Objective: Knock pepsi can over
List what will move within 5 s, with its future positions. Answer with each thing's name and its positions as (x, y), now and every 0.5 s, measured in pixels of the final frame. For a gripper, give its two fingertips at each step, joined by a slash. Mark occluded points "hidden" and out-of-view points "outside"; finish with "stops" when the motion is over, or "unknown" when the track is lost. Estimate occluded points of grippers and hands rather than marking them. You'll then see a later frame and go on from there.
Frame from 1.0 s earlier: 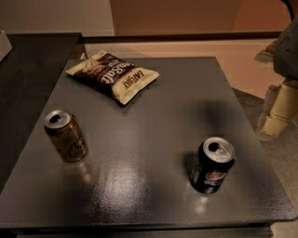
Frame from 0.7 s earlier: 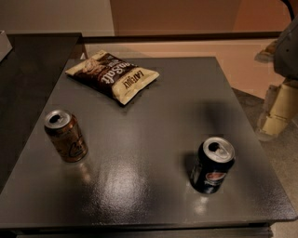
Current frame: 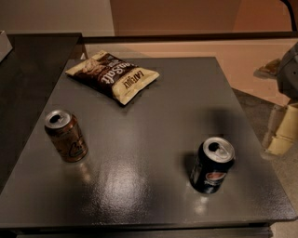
dark blue Pepsi can: (212, 165) (212, 165) (212, 165) (212, 165) (211, 164) (211, 161) (213, 158) (215, 150) (214, 132) (212, 125) (218, 125)
robot gripper: (255, 74)/(267, 156) (236, 85)/(254, 172) (216, 97)/(241, 188) (200, 106)/(228, 200) (195, 118)/(213, 185) (194, 129)/(201, 168) (196, 129)/(203, 163) (196, 123)/(202, 154) (192, 106)/(196, 137) (187, 104)/(191, 134) (191, 108)/(197, 135)

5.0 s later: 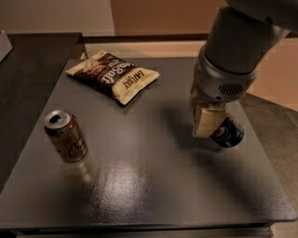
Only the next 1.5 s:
dark blue Pepsi can: (218, 125) (220, 122) (211, 124) (198, 130)
robot gripper: (191, 108)/(197, 135) (192, 110)/(200, 136) (190, 116)/(198, 144) (186, 124)/(195, 154)

